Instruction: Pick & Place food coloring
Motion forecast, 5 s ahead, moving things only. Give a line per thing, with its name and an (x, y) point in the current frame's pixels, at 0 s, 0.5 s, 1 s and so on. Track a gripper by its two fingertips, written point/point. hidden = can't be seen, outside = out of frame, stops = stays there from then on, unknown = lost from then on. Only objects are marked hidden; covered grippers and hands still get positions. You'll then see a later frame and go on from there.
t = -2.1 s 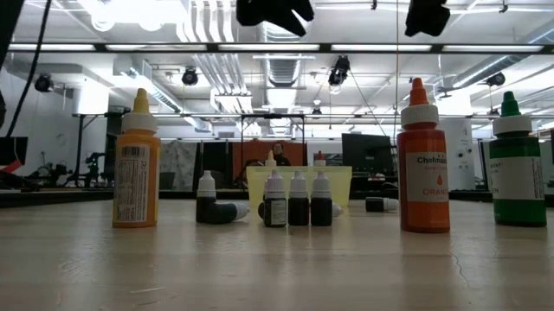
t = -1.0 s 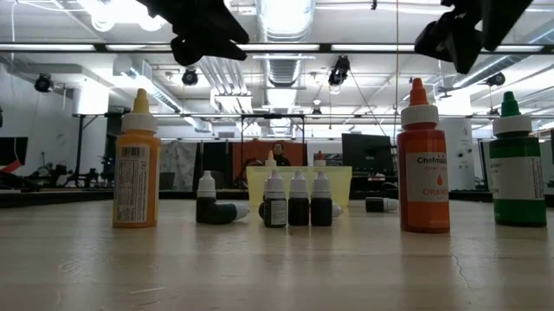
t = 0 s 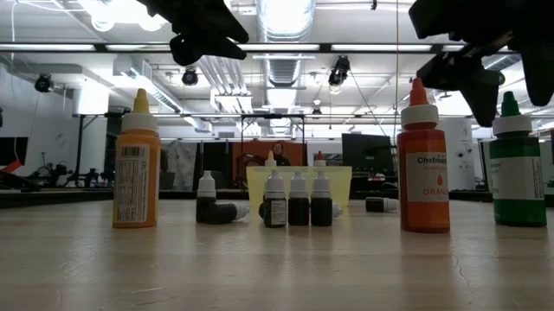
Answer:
green food coloring bottle: (517, 167) (517, 167) (517, 167) (517, 167) (517, 165) (435, 73) (359, 70) (332, 98) (321, 137) (324, 148) (325, 160)
robot's right gripper: (540, 108)/(491, 127) (547, 129)/(501, 143) (532, 116)/(494, 130) (528, 121)/(493, 134) (524, 127)/(503, 134) (434, 46)/(425, 58) (364, 50)/(364, 57) (334, 80)/(334, 85) (321, 120)/(323, 123) (324, 133)/(326, 135) (323, 144)/(326, 145)

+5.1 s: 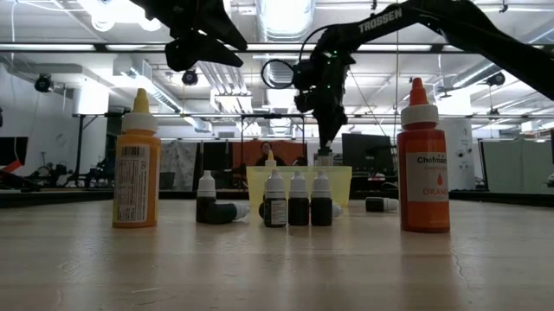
green food coloring bottle: (325, 162) (326, 165) (327, 163) (326, 166) (324, 171) stops
robot's left gripper: (241, 62)/(247, 50) (241, 62)/(247, 50) (241, 62)/(247, 50) (241, 62)/(247, 50) (241, 62)/(247, 50) (241, 62)/(247, 50) (241, 62)/(247, 50) (241, 62)/(247, 50) (241, 62)/(247, 50) (241, 62)/(247, 50) (240, 47)/(240, 31)
robot's right gripper: (323, 146)/(325, 147) (323, 149)/(325, 150) (325, 146)/(329, 148) (319, 146)/(325, 148) (319, 158)/(325, 160) (320, 164)/(326, 165) (317, 163)/(326, 165) (320, 140)/(329, 144) (314, 114)/(317, 118) (333, 83)/(333, 83) (384, 25)/(384, 25)

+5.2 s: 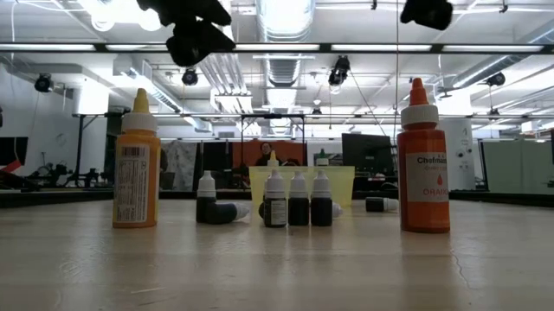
robot's left gripper: (231, 43)/(230, 25) (226, 22)/(223, 3) (222, 49)/(209, 19) (197, 65)/(172, 30) (173, 93)/(136, 62) (159, 137)/(124, 115) (159, 137)/(127, 115) (155, 137)/(123, 114) (153, 136)/(123, 115) (154, 135)/(131, 117) (151, 134)/(125, 117)
robot's right gripper: (403, 23)/(403, 23) (417, 34)/(417, 34) stops

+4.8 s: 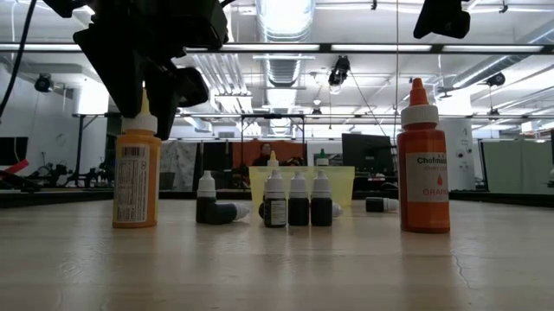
yellow food coloring bottle: (137, 166) (135, 166) (135, 166) (156, 152) (212, 124) (250, 112) (264, 117) (271, 132) (273, 153) (268, 167) (267, 174)
small dark dropper bottle with white cap: (206, 198) (206, 198) (206, 198) (206, 198) (224, 202) (241, 207) stops
robot's left gripper: (156, 135)/(132, 119) (152, 133)/(124, 117) (152, 146)/(123, 133) (146, 140)/(130, 132) (218, 98)/(213, 92) (250, 96)/(250, 92) (259, 98)/(261, 96) (269, 119)/(272, 118) (271, 138)/(275, 138) (264, 151)/(268, 151) (264, 159)/(268, 160)

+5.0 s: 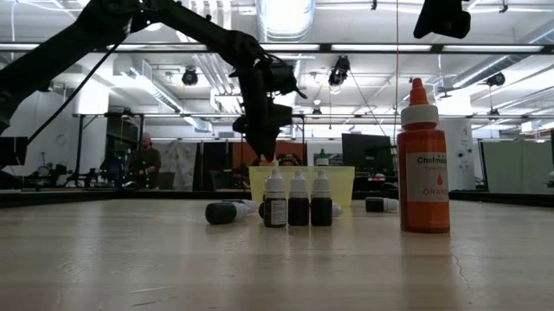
robot's left gripper: (264, 159)/(268, 160) (264, 163)/(268, 163) (266, 162)/(271, 163) (266, 158)/(272, 158) (270, 138)/(277, 136) (269, 130)/(279, 120) (274, 60)/(277, 45) (268, 17)/outside (261, 18)/outside (228, 17)/outside (207, 25)/(205, 6)
robot's right gripper: (416, 38)/(416, 38) (415, 38)/(415, 38) (415, 38)/(415, 38) (415, 38)/(415, 38) (415, 38)/(415, 38) (416, 38)/(416, 38) (419, 40)/(419, 40) (417, 22)/(417, 22) outside outside outside

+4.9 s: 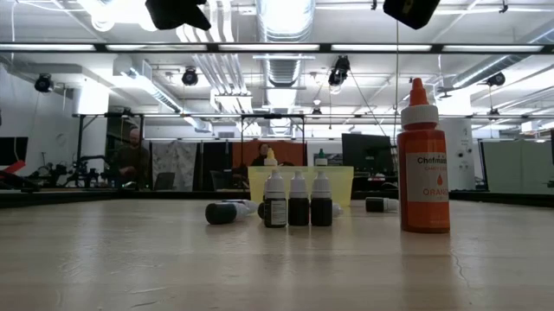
orange food coloring bottle: (422, 164) (422, 164) (422, 164) (422, 164) (422, 164) (422, 164) (422, 164) (422, 164) (422, 164) (417, 159) (391, 130)
robot's right gripper: outside outside/(396, 1) (427, 15)/(398, 52) (434, 53)/(407, 84) (422, 54)/(392, 81) (434, 86)/(402, 108) (433, 102)/(400, 121) (438, 115)/(403, 133) (437, 118)/(402, 135) (431, 121)/(406, 133) (417, 106)/(402, 115)

